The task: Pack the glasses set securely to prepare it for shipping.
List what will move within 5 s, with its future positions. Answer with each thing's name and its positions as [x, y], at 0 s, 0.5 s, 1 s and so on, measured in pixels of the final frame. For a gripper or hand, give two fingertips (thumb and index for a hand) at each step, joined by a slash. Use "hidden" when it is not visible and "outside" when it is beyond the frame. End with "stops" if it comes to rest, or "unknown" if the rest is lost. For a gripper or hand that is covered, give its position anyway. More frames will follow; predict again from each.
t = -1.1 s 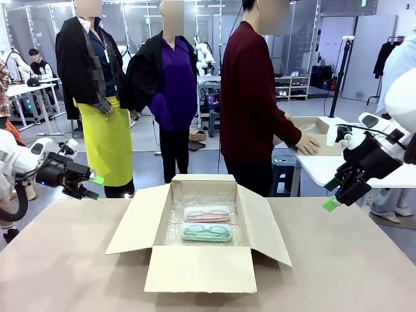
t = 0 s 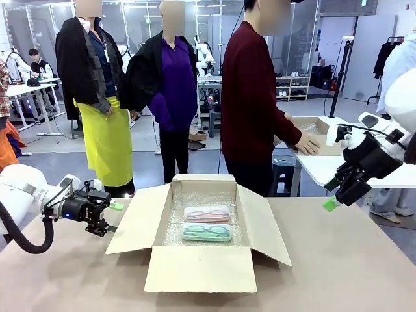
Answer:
cardboard box with glasses cases: [200, 233] [200, 233] [200, 233] [198, 233] [185, 230] [153, 229] [123, 232] [100, 232] [92, 232] stops
cardboard box with bubble wrap: [311, 136] [311, 136] [311, 136] [311, 136] [311, 136] [311, 136] [309, 136] [307, 136] [300, 135] [278, 140] [247, 151]
pink glasses case: [207, 214] [207, 214] [207, 214] [207, 214] [196, 212] [170, 211] [146, 213] [127, 214] [120, 214] stops
green glasses case: [207, 232] [207, 232] [207, 232] [206, 232] [195, 230] [167, 229] [141, 232] [120, 232] [113, 232] stops
hand on the left: [314, 138]/[320, 146] [314, 138]/[320, 146] [314, 138]/[320, 146] [314, 138]/[320, 146] [314, 138]/[321, 146] [315, 138]/[321, 146] [309, 137]/[316, 147] [297, 137]/[303, 147] [285, 134]/[293, 143] [259, 129]/[269, 138] [210, 136]/[205, 147]
hand on the right: [292, 119]/[286, 124] [292, 120]/[286, 124] [292, 120]/[286, 124] [292, 120]/[286, 125] [292, 120]/[286, 125] [292, 119]/[286, 124] outside [296, 121]/[292, 121] [311, 120]/[309, 121] [312, 128]/[311, 135] [291, 144]/[292, 151]
robot's left gripper: [124, 210]/[121, 231] [127, 215]/[127, 225] [127, 217]/[127, 220] [127, 219]/[128, 219] [123, 216]/[123, 216] [81, 208]/[81, 209] [57, 207]/[57, 207] [30, 207]/[30, 208] [25, 204]/[25, 204] [27, 199]/[23, 210] [22, 190]/[16, 201]

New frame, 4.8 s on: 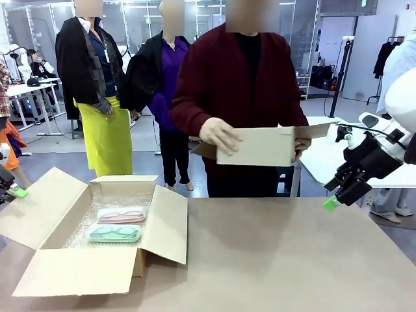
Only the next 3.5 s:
cardboard box with bubble wrap: [258, 145] [231, 161] [227, 186] [223, 225] [221, 237] [218, 239] stops
hand on the left: [234, 130]/[242, 140] [175, 145]/[150, 158] [174, 145]/[162, 144] [169, 163]/[159, 163] [171, 163]/[158, 165] [183, 158]/[168, 164] [206, 170]/[195, 177] [229, 182]/[222, 190]
hand on the right: [297, 140]/[296, 148] [282, 150]/[286, 155] [268, 159]/[274, 161] [259, 179]/[265, 178] [267, 182]/[269, 183] [281, 173]/[276, 178] [277, 170]/[275, 175] [273, 168]/[274, 172]
robot's left gripper: [23, 188]/[15, 207] [18, 180]/[6, 194] [23, 185]/[11, 198] [20, 183]/[8, 196] [20, 183]/[8, 196] [29, 168]/[19, 177] [40, 162]/[32, 156] [37, 171]/[35, 158]

